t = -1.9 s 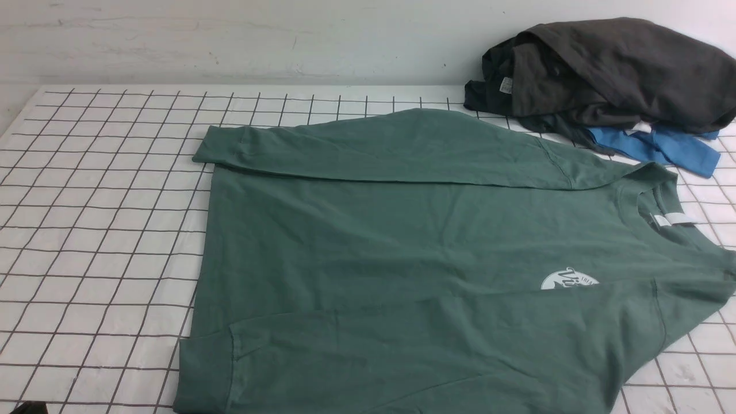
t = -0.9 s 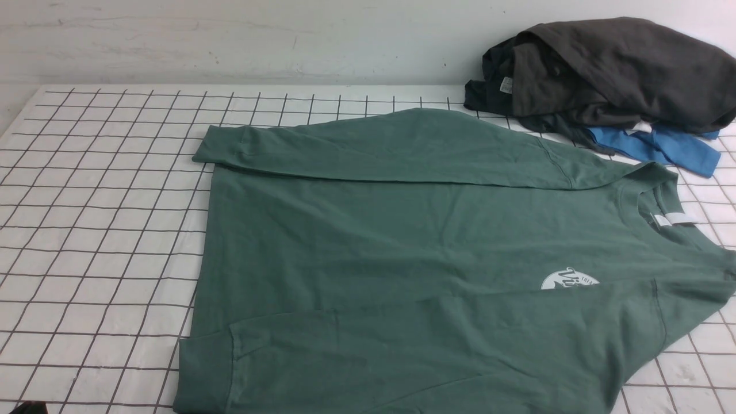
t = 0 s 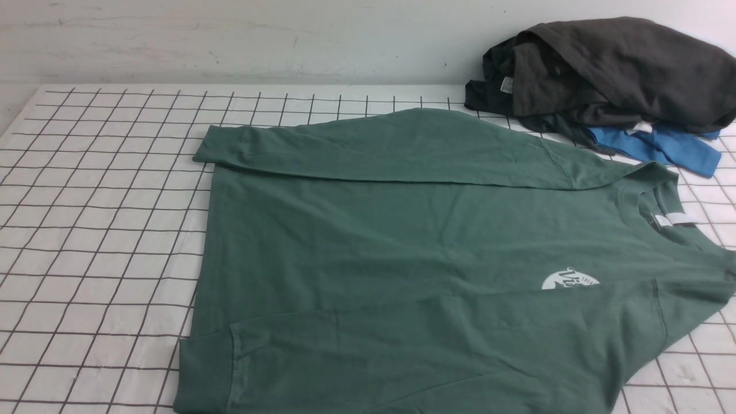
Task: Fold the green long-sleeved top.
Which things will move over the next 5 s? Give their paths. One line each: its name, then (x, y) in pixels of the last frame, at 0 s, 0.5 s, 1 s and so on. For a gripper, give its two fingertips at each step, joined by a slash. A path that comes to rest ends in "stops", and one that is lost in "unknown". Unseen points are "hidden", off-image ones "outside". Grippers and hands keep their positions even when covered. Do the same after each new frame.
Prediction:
robot's left gripper: outside (80, 226)/(80, 226) (155, 334)/(185, 339) (186, 339)/(188, 339) (181, 326)/(188, 327) (190, 347)/(200, 348) (204, 198)/(206, 198) (221, 175)/(236, 176) (198, 156)/(228, 152) (214, 137)/(215, 137) (198, 197)/(200, 197)
robot's right gripper: outside outside (692, 304)/(692, 304) (672, 295)/(672, 294) (671, 292)/(672, 292) (671, 291)/(672, 291) (671, 291)/(672, 291) (671, 287)/(672, 287) (671, 299)/(671, 299) (670, 328)/(670, 328) (669, 327)/(670, 327)

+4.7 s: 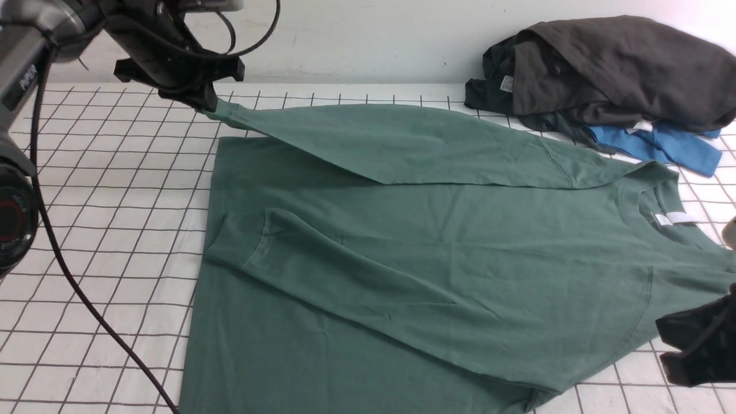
green long-sleeved top: (428, 267) (428, 270) (428, 272) (428, 274) (428, 274) (431, 270) (436, 257) (441, 241) (436, 219) (419, 192) (435, 191)
robot's left gripper: (212, 107)/(214, 107) (196, 226)/(199, 226) (203, 206)/(216, 210) (186, 299)/(225, 325) outside (205, 411)/(205, 411) (191, 376)/(191, 376) (197, 380)/(197, 380) (189, 233)/(190, 233) (197, 108)/(206, 110) (188, 102)/(230, 113)
robot's right gripper: (670, 329)/(670, 328) (665, 325)/(665, 325) (650, 335)/(652, 334) (631, 349)/(634, 348) (603, 350)/(606, 348) (608, 308)/(610, 306) (669, 348)/(674, 306) (669, 335)/(667, 313) (667, 263)/(668, 263) (589, 134)/(590, 133) (532, 138)/(549, 133)

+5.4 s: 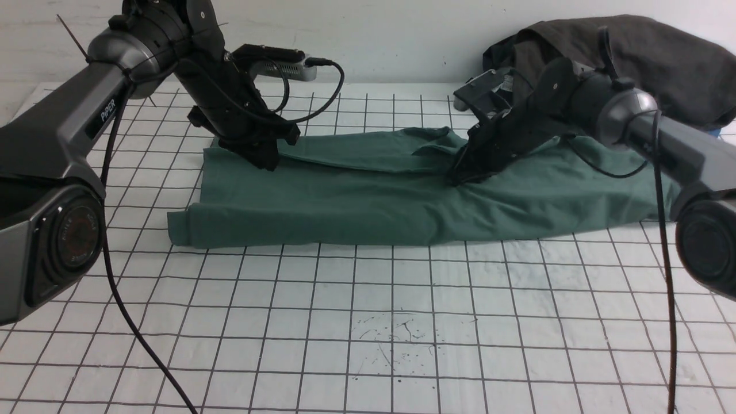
green long-sleeved top: (435, 191) (425, 191) (418, 194) (410, 198) (406, 199) (442, 196) (460, 197) (404, 207) stops
robot's left gripper: (268, 163)/(275, 164) (278, 164)/(278, 164) (254, 212)/(254, 212) (213, 262)/(213, 262) (168, 92)/(168, 92) outside outside (12, 331)/(12, 331) (23, 334)/(24, 334) (30, 319)/(30, 319) outside
robot's right gripper: (453, 179)/(453, 179) (498, 116)/(502, 117) (614, 194)/(620, 194) (667, 209)/(676, 210) (643, 199)/(682, 206) (673, 187)/(675, 188) (590, 72)/(592, 71) (309, 185)/(321, 180) (336, 161)/(354, 152) (248, 152)/(248, 151) (491, 41)/(491, 41)

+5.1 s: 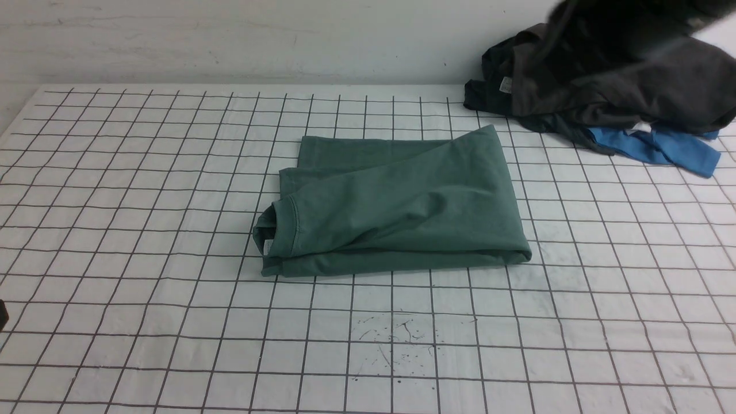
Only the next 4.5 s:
robot's left gripper: outside (3, 321)/(3, 321) (28, 348)/(28, 348) (28, 349)/(28, 349) (28, 349)/(28, 349) (28, 349)/(28, 349) (29, 352)/(29, 352) outside stops
robot's right gripper: (539, 73)/(539, 73) (622, 319)/(622, 319) (617, 370)/(617, 369) outside outside outside stops

